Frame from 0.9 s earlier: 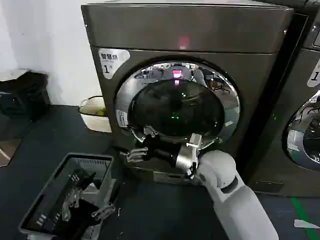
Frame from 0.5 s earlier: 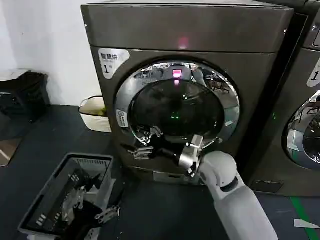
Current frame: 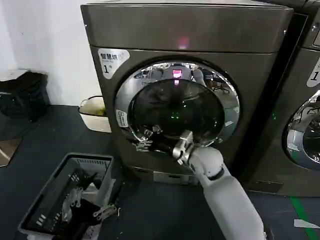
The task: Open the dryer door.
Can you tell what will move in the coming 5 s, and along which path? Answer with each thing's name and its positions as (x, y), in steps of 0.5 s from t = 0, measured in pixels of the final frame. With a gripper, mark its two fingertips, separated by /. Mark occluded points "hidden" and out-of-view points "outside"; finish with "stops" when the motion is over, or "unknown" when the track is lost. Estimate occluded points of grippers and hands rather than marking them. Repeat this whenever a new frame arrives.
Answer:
round glass dryer door: (178, 107) (178, 107) (178, 107) (178, 107) (176, 114) (174, 125) (178, 138) (186, 150) (190, 155) (208, 168) (260, 177)
left gripper: (97, 173)/(122, 187) (95, 175)/(120, 188) (94, 176)/(119, 190) (94, 176)/(119, 189) (87, 170)/(110, 180) (64, 151)/(87, 160) (67, 136)/(88, 145) (103, 134)/(120, 146) (147, 145)/(157, 164) (180, 155)/(190, 175) (214, 161)/(225, 184)
right gripper: (126, 139)/(140, 125) (121, 136)/(134, 122) (119, 134)/(132, 121) (115, 133)/(129, 120) (114, 152)/(124, 133) (124, 182)/(127, 155) (141, 209)/(141, 178) (169, 215)/(169, 182) (222, 193)/(231, 165) outside outside

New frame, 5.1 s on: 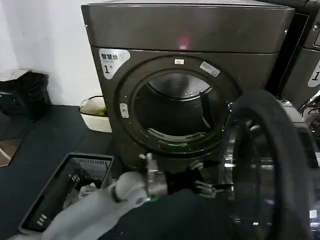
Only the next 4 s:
round glass dryer door: (271, 179) (282, 166) (292, 154) (298, 147) (297, 149) stops
left gripper: (221, 163)/(233, 185) (233, 151)/(246, 173) (245, 139)/(259, 161) (242, 131)/(255, 151) (207, 129)/(219, 146) (146, 134)/(157, 153) (104, 147)/(109, 169) (76, 155)/(78, 177) (63, 160)/(62, 183)

